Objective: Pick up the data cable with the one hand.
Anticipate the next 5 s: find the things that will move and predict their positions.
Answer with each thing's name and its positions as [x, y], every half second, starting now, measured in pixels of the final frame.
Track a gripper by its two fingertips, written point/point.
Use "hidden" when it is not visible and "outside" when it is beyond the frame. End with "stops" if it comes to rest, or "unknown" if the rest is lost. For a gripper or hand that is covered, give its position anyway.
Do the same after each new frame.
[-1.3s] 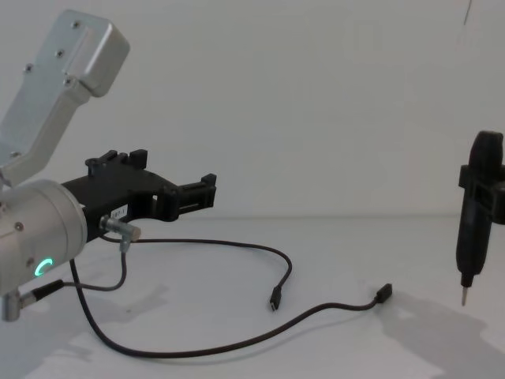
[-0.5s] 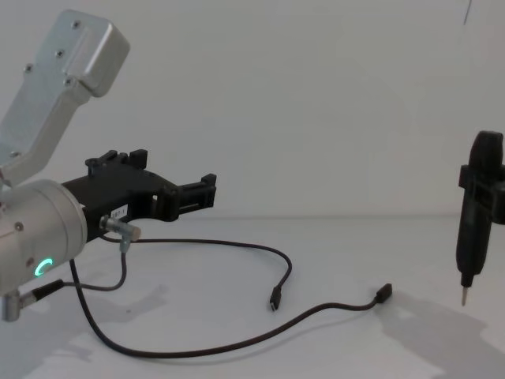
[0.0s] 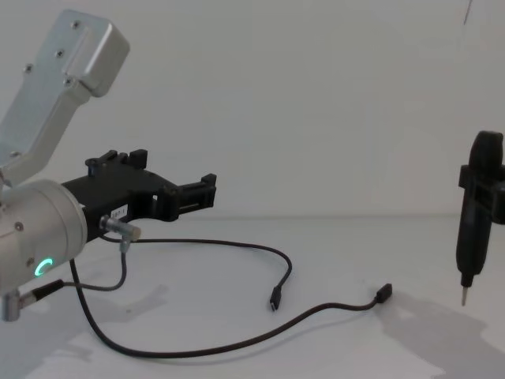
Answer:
black data cable: [218, 298] [218, 298] [218, 298] [218, 298] [218, 298] [218, 298] [218, 298] [216, 298] [214, 296] [212, 293] [207, 287]
black tester pen: [477, 213] [477, 213] [477, 213] [477, 213] [477, 213] [477, 213] [477, 213] [477, 213] [474, 200] [470, 183] [455, 152]
left gripper: [211, 190]/[140, 162] [237, 205]/[170, 178] [263, 220]/[201, 193] [287, 238]/[230, 211] [308, 266]/[252, 238] [329, 294]/[274, 264] [337, 313]/[286, 283] [328, 313]/[298, 295] [320, 307]/[301, 295] [312, 301]/[301, 293] [301, 284]/[293, 277]
right gripper: [464, 177]/[491, 174] [464, 177]/[491, 174] [464, 177]/[491, 174] [464, 177]/[491, 174] [464, 177]/[491, 174] [464, 177]/[491, 174] [464, 177]/[491, 174] [464, 177]/[491, 174] [461, 163]/[488, 161] [458, 146]/[485, 145] [444, 114]/[472, 114]

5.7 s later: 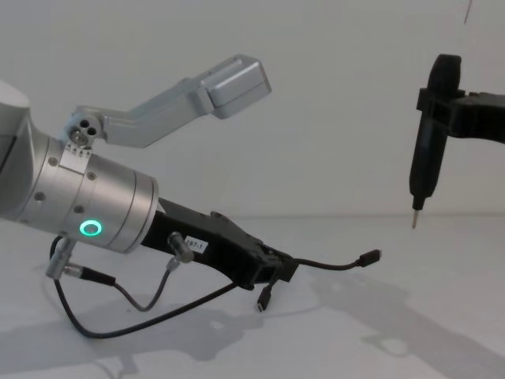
black tester pen: [431, 135] [413, 143] [403, 151] [396, 156] [394, 166] [392, 172] stops
right gripper: [422, 99]/[447, 99] [402, 109]/[428, 107] [392, 118]/[416, 117] [384, 124]/[409, 123] [382, 134]/[406, 132] [380, 141]/[404, 139] stops

